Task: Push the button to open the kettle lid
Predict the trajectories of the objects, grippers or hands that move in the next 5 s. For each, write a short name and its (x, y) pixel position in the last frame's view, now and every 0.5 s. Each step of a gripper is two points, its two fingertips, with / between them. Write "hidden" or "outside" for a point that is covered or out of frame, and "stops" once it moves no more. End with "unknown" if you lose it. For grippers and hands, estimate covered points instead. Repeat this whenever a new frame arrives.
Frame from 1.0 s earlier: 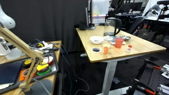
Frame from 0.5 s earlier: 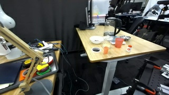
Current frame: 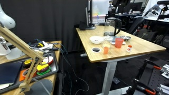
black robot gripper: (116, 12)/(119, 12) (116, 12)/(118, 12) (116, 13)/(118, 13) (116, 13)/(118, 13) (116, 13)/(117, 14) (117, 14)/(119, 15) (120, 16)/(122, 17) (121, 18)/(123, 18) (121, 19)/(123, 19) (121, 20)/(122, 20) (120, 20)/(121, 21)

